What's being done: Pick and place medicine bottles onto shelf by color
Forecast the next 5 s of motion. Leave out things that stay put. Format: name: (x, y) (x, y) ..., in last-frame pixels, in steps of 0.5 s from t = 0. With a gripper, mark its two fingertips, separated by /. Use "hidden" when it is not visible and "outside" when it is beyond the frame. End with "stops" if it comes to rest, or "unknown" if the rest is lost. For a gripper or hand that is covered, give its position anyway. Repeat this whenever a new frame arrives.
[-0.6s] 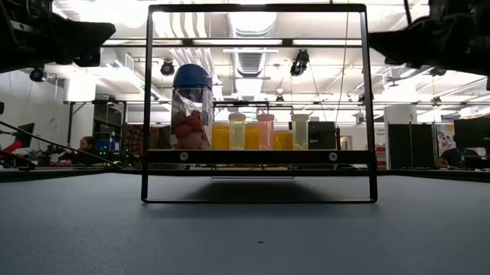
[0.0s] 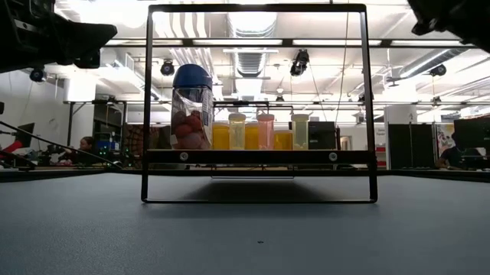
robot's right gripper: (384, 1)/(383, 1) (375, 21)/(374, 22) (373, 28)/(372, 29) stops

